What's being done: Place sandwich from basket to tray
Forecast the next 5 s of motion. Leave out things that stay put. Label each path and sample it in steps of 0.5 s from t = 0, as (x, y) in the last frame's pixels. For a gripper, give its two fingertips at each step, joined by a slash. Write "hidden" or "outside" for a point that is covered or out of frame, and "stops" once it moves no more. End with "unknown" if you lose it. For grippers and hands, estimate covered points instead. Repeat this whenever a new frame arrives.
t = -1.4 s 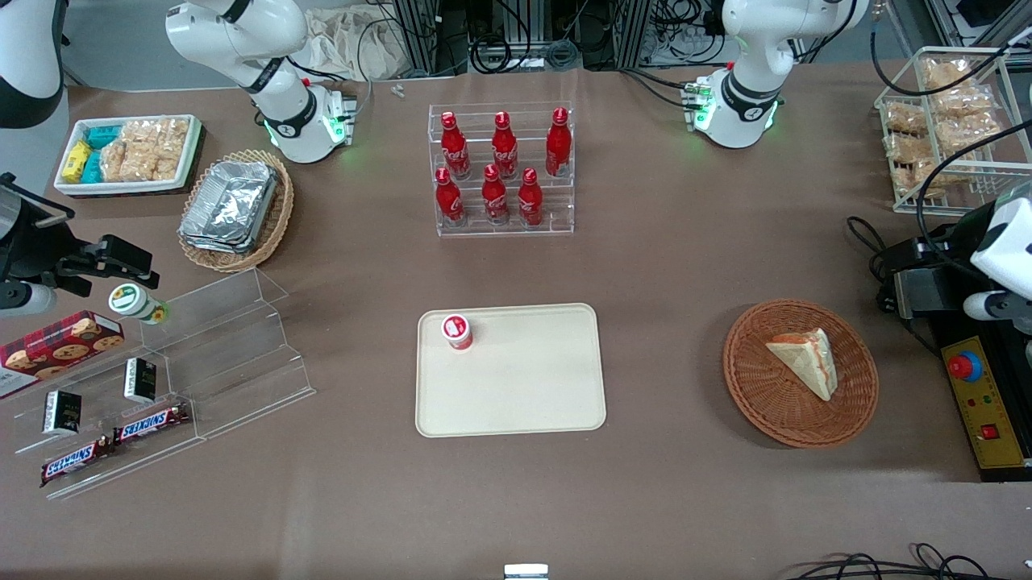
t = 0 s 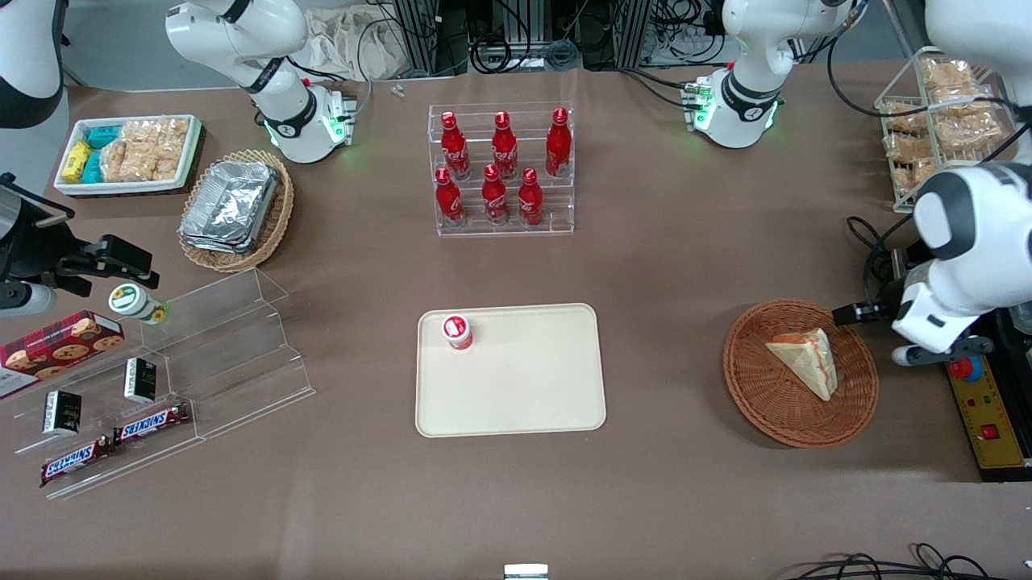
triangular wrapped sandwich: (808, 359) (808, 359) (808, 359) (808, 359) (809, 359) (824, 346) (810, 332) (739, 337) (669, 341) (622, 347) (592, 354)
gripper: (837, 323)/(884, 315) (808, 344)/(848, 325) (801, 354)/(837, 332) (793, 359)/(828, 337) (800, 354)/(814, 344) (810, 347)/(816, 342) (838, 307)/(847, 302) (741, 296)/(750, 293) (656, 296)/(666, 295) (613, 334)/(622, 334) (592, 345)/(600, 345)

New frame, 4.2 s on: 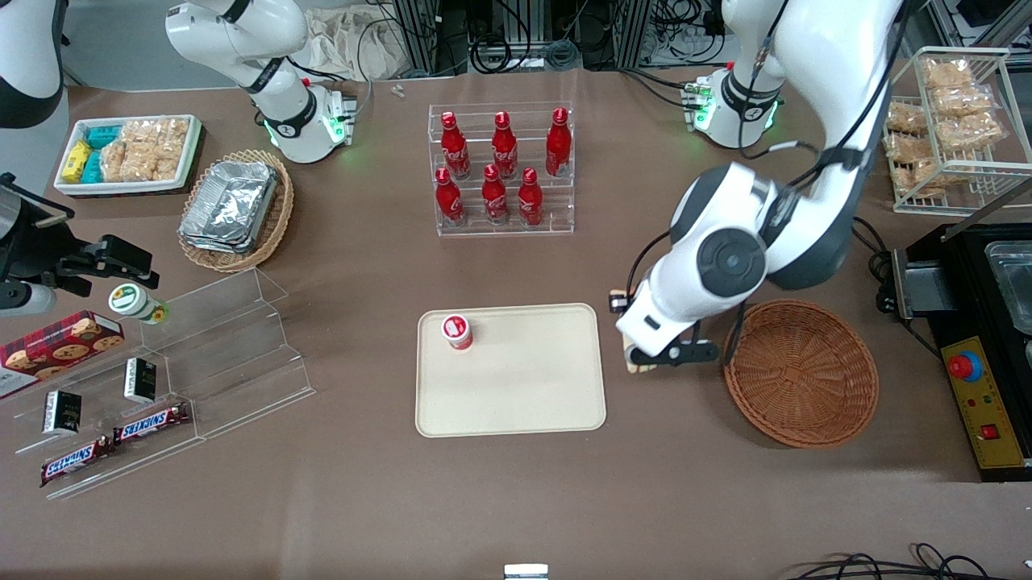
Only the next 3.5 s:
triangular wrapped sandwich: (639, 343) (609, 350) (587, 356) stops
gripper: (633, 313)/(642, 312) (597, 340)/(605, 340) (585, 345)/(593, 345) (570, 346)/(595, 344) (580, 351)/(623, 346) (681, 313)/(735, 312) (817, 289)/(877, 284) (867, 272)/(931, 267)

